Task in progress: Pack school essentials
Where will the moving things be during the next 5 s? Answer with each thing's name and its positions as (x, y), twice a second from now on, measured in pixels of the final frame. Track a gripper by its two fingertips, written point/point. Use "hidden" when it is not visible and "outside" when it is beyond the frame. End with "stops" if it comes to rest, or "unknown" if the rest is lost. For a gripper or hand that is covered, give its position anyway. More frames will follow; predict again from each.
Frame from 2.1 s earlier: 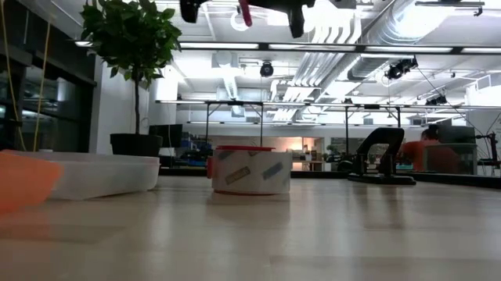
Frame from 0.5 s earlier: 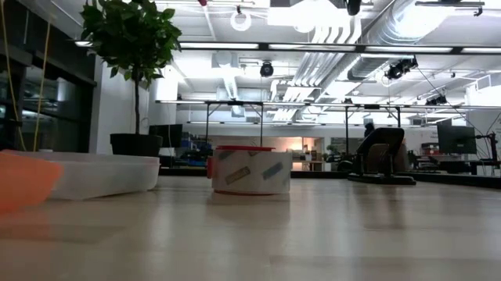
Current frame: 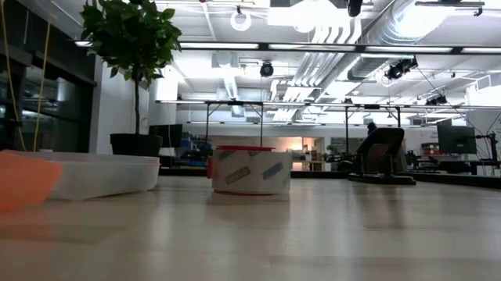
pink pen: hidden (109, 61) (46, 132) hidden hidden hidden hidden hidden hidden hidden hidden
robot's left gripper: outside (134, 20)/(133, 18) (81, 96)/(80, 95) (91, 110)/(81, 106) (102, 86)/(83, 76) outside outside outside (164, 48)/(167, 40) (119, 124)/(121, 125) (112, 142)/(115, 143)

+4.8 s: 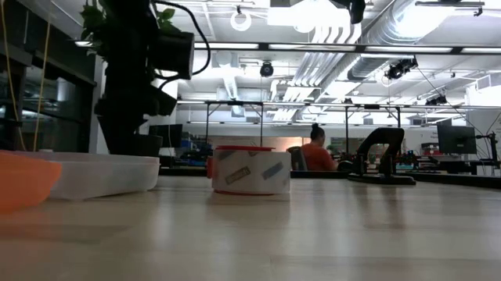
blue pen: hidden hidden hidden hidden hidden (188, 98) hidden hidden hidden (91, 40) (59, 94)
robot's left gripper: (114, 137)/(117, 139) (109, 152)/(112, 153) (99, 159)/(101, 161) (100, 163)/(100, 164) (125, 152)/(125, 152) (209, 71)/(209, 69) outside outside outside outside (96, 48)/(93, 43)

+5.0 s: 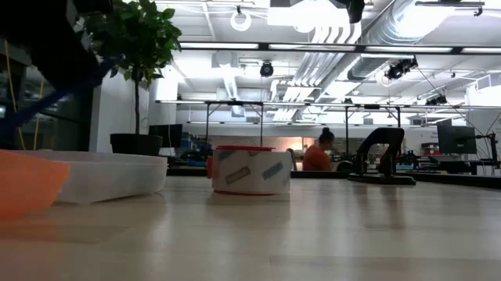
blue pen: (59, 94) (67, 112) (78, 114) (67, 102) (56, 91) (42, 121) hidden hidden hidden hidden hidden
robot's left gripper: (96, 48)/(93, 43) (100, 65)/(97, 61) (107, 66)/(104, 63) (114, 73)/(112, 71) (108, 52)/(105, 48) (63, 83)/(56, 80) (44, 125)/(31, 121) (77, 128)/(61, 126) (131, 36)/(119, 25) outside outside

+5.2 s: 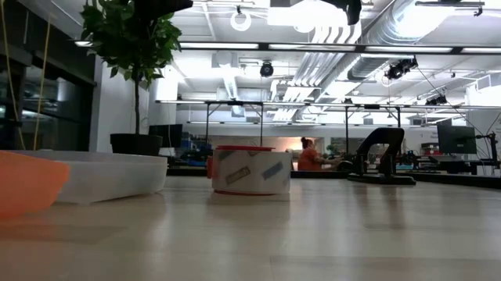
robot's right gripper: outside (283, 19)/(289, 31) (264, 131)/(274, 134) (257, 161)/(264, 162) (262, 175)/(262, 175) (266, 175)/(266, 175) (259, 156)/(259, 156) (255, 157)/(256, 157) (248, 175)/(261, 178) (259, 181)/(264, 181) (260, 181)/(264, 181)

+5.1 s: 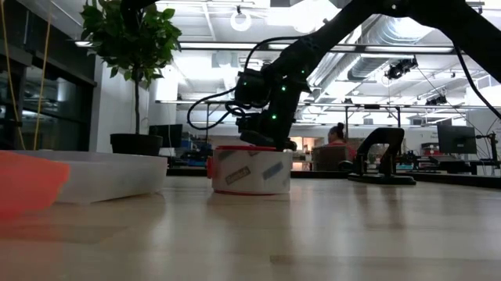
pink eraser: hidden (266, 123) hidden hidden hidden hidden (149, 62) hidden hidden hidden hidden
robot's right gripper: (259, 178)/(263, 177) (259, 116)/(261, 120) outside outside outside (228, 34)/(230, 44) (126, 50)/(130, 62) (77, 101)/(84, 112) (84, 115)/(97, 133) (162, 89)/(171, 108) (288, 31)/(290, 55)

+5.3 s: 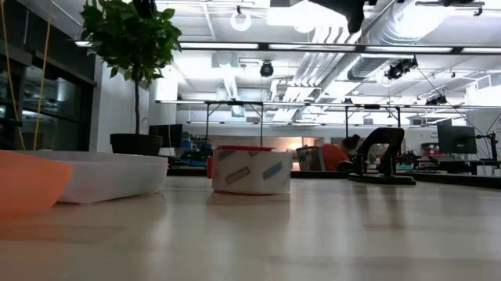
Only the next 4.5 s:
robot's left gripper: outside outside outside outside outside outside (129, 22)/(129, 22) (128, 43)/(128, 43) (128, 42)/(128, 42) (122, 29)/(122, 28)
robot's right gripper: outside outside outside outside outside outside outside outside outside (386, 2)/(386, 2)

